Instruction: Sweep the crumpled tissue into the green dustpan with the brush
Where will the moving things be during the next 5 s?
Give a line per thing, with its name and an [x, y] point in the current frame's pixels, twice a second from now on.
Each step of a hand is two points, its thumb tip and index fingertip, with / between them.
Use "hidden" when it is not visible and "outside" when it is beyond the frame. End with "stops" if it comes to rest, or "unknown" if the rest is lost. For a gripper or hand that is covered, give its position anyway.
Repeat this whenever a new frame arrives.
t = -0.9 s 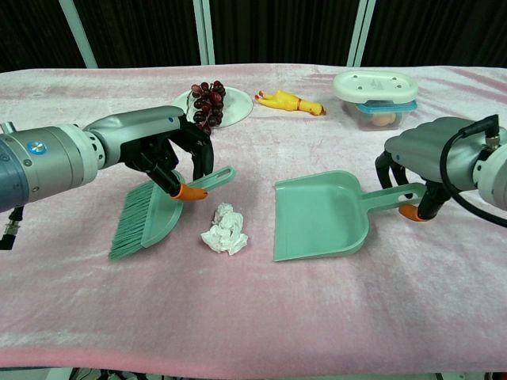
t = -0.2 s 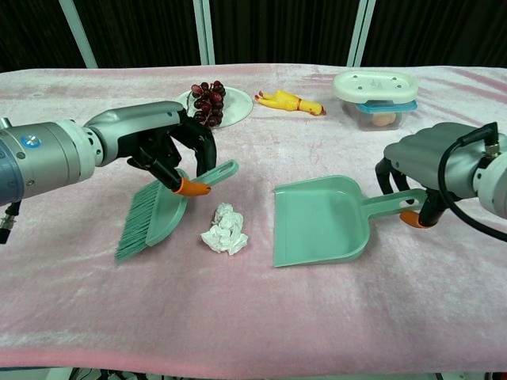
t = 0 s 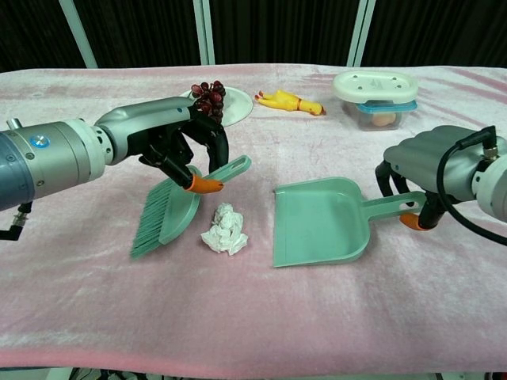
green hand brush: [176, 207] [199, 208] [236, 211] [298, 184] [289, 173] [266, 192] [326, 199] [311, 166] [220, 152] [140, 176] [91, 215]
green dustpan: [327, 220] [329, 219] [329, 221] [331, 221] [332, 223] [332, 226] [330, 227] [328, 231] [322, 235] [316, 239] [317, 240]
crumpled white tissue: [228, 218] [228, 218] hidden [300, 209] [301, 210] [302, 211] hidden [329, 215] [322, 218] [318, 222] [318, 223]
crumpled white tissue: [224, 240] [224, 240] [230, 241] [284, 235] [302, 234] [299, 235] [327, 240] [323, 241] [300, 245] [291, 249] [292, 250]
left robot hand: [223, 186]/[214, 173] [241, 181]/[231, 171] [280, 183]/[269, 173] [347, 147]/[330, 141] [333, 137]/[318, 131] [307, 158]/[295, 152] [376, 163]/[359, 156] [358, 130]/[342, 124] [266, 133]/[256, 121] [189, 172]/[183, 157] [132, 211]/[139, 188]
right robot hand: [400, 218]/[390, 200] [402, 217]/[391, 199] [402, 222]/[391, 203] [404, 219]/[394, 201] [406, 223]/[395, 204] [406, 228]/[395, 209] [405, 230]/[394, 211] [404, 235]/[393, 215] [398, 240]/[387, 219] [393, 247]/[383, 226] [393, 249]/[383, 228]

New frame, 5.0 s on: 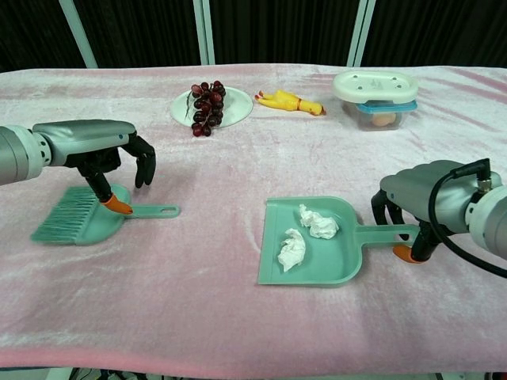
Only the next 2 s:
green dustpan: [317, 240] [326, 228] [337, 226] stops
crumpled white tissue: [318, 223] [326, 211] [333, 208] stops
crumpled white tissue: [292, 250] [300, 237] [314, 235] stops
left robot hand: [132, 211]/[139, 188] [124, 192]/[144, 155] [110, 180]/[130, 141] [36, 177]/[63, 122] outside
right robot hand: [393, 249]/[383, 228] [398, 236]/[389, 215] [415, 227]/[397, 207] [473, 215]/[434, 159] outside

